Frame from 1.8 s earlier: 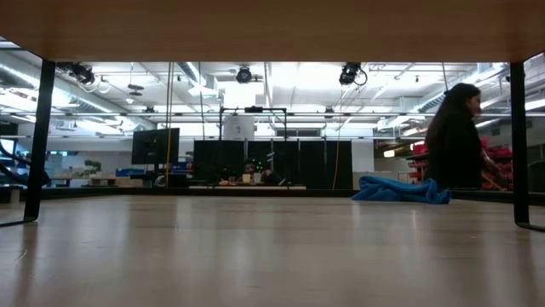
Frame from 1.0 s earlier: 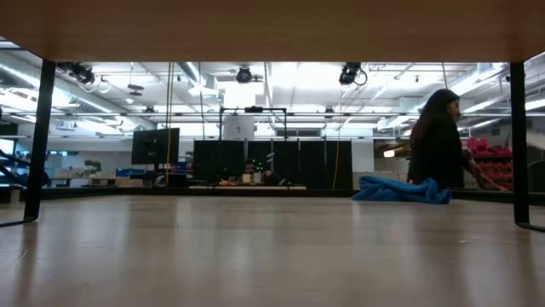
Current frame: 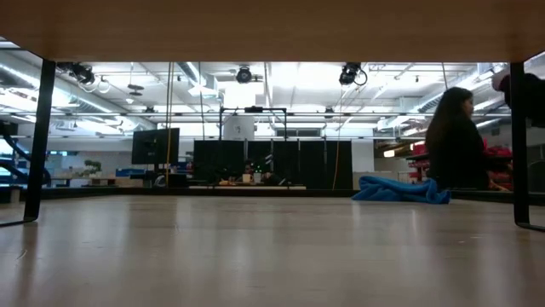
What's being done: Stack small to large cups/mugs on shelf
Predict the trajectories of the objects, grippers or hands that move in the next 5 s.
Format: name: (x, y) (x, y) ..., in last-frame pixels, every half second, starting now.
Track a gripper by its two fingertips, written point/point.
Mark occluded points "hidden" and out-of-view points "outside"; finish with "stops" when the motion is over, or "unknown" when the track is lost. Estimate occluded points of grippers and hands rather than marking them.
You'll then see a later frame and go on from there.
right gripper: outside outside (437, 87)/(439, 90) (437, 89)/(439, 92) (437, 91)/(440, 95) (438, 93)/(440, 97) (438, 94)/(440, 98) stops

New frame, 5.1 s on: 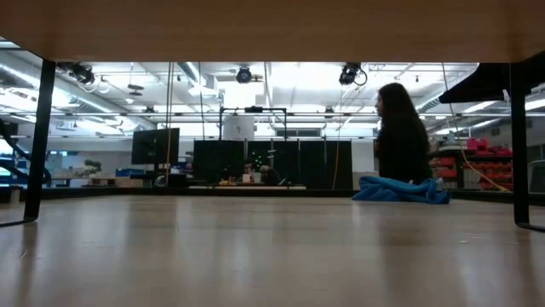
purple translucent cup: hidden hidden (48, 88) (125, 70) hidden hidden hidden hidden hidden hidden hidden

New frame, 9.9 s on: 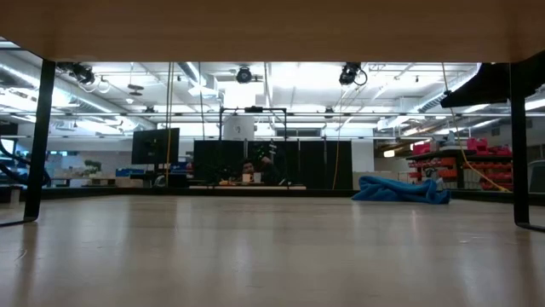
right gripper: (440, 102)/(443, 107) (422, 67)/(424, 70) outside outside outside outside outside outside outside outside outside

